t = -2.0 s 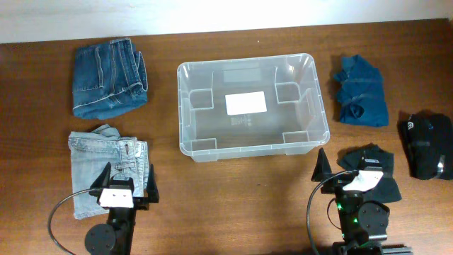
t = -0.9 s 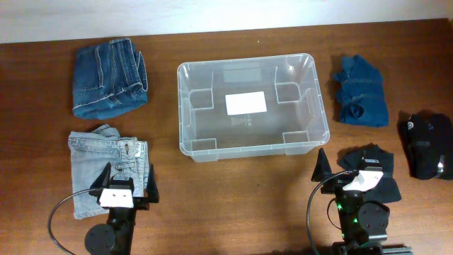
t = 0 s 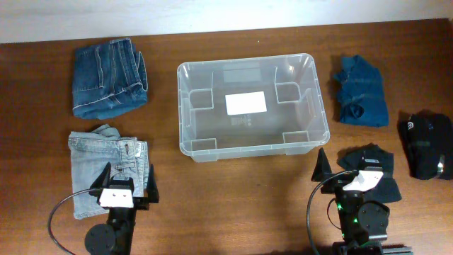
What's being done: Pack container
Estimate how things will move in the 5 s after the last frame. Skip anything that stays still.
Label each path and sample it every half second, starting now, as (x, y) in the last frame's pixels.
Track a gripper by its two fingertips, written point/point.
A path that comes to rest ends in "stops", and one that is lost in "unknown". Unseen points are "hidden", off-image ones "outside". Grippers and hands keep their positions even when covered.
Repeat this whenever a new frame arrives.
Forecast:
robot's right gripper: (322, 150)/(357, 152) (322, 150)/(357, 152) (322, 150)/(357, 152) (324, 149)/(359, 152) (333, 142)/(371, 145) (355, 121)/(402, 125) (401, 73)/(437, 85) (388, 71)/(413, 83) (367, 88)/(389, 99) (359, 92)/(380, 102) (367, 94)/(372, 96)

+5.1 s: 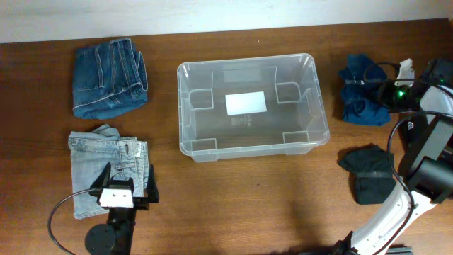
blue taped clothing bundle: (365, 91) (366, 66) (322, 43) (244, 71) (227, 87) (225, 93) (219, 102) (213, 111) stops
robot's right gripper: (368, 93)/(372, 95) (386, 63)/(388, 65) (309, 41)/(312, 42) (241, 73)/(245, 74) (231, 86)/(235, 87) (226, 96)/(230, 97) (215, 106)/(219, 106) (209, 107)/(222, 109) (203, 104)/(230, 108) (247, 94)/(254, 94) (251, 119)/(251, 119)

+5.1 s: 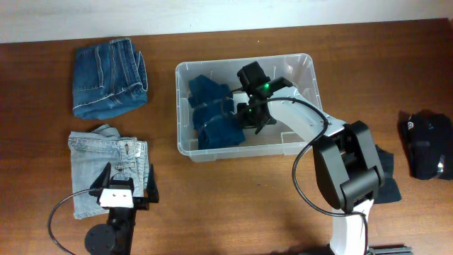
black clothing bundle with white logo: (430, 146) (430, 146) (430, 146) (430, 146) (430, 146) (430, 146) (430, 146) (429, 145) (385, 113) (370, 104) (366, 102)
robot's right gripper: (249, 122)/(249, 122) (237, 125)/(237, 125) (240, 123)/(243, 123) (339, 67)/(378, 79) (447, 106)/outside outside outside (444, 156)/(444, 156) (393, 117)/(393, 117) (390, 82)/(405, 95) (381, 90)/(407, 96)

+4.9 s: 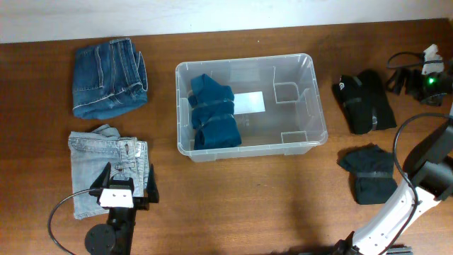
black clothing bundle with white logo: (366, 102) (366, 102) (368, 98) (375, 85) (382, 72) (360, 52) (287, 64) (255, 91) (256, 104) (256, 107) (256, 108)
robot's right gripper: (384, 87)/(411, 95) (372, 98)/(395, 102) (362, 97)/(383, 101) (365, 98)/(368, 99) (383, 78)/(383, 79) (380, 31)/(380, 32) (280, 59)/(280, 59) (254, 87)/(254, 87) (250, 96)/(270, 99) (250, 90)/(250, 90) (266, 73)/(286, 70)

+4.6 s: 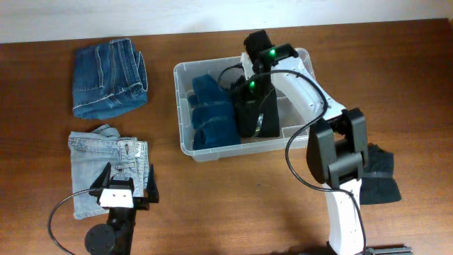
dark gray taped clothing bundle: (372, 174) (373, 166) (375, 157) (377, 148) (380, 143) (379, 131) (367, 105) (367, 106) (368, 106) (368, 106) (372, 105)
robot's right gripper: (245, 100)/(245, 100) (327, 73)/(350, 75) (367, 154)/(370, 156) (376, 138)/(376, 138) (396, 122)/(397, 122) (380, 153)/(380, 153) (353, 111)/(357, 117) (391, 101)/(412, 126) (366, 105)/(387, 125) (361, 105)/(382, 124) (366, 107)/(378, 119)

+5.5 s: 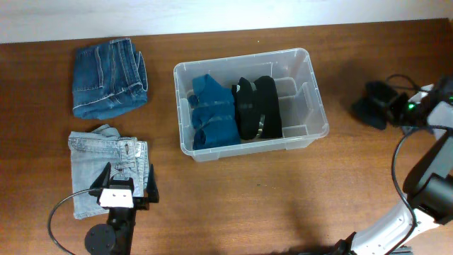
dark gray taped clothing bundle: (377, 105) (357, 63) (300, 69) (291, 86) (281, 90) (271, 93) (272, 98) (277, 103) (279, 104) stops
robot's right gripper: (383, 111)/(383, 111) (366, 49)/(367, 49) (294, 75)/(294, 75) (306, 84)/(306, 84) (299, 84)/(300, 84) (272, 94)/(274, 93) (282, 95)/(291, 93) (270, 98)/(271, 97) (267, 101)/(267, 101) (264, 93)/(283, 88) (317, 60)/(355, 60)

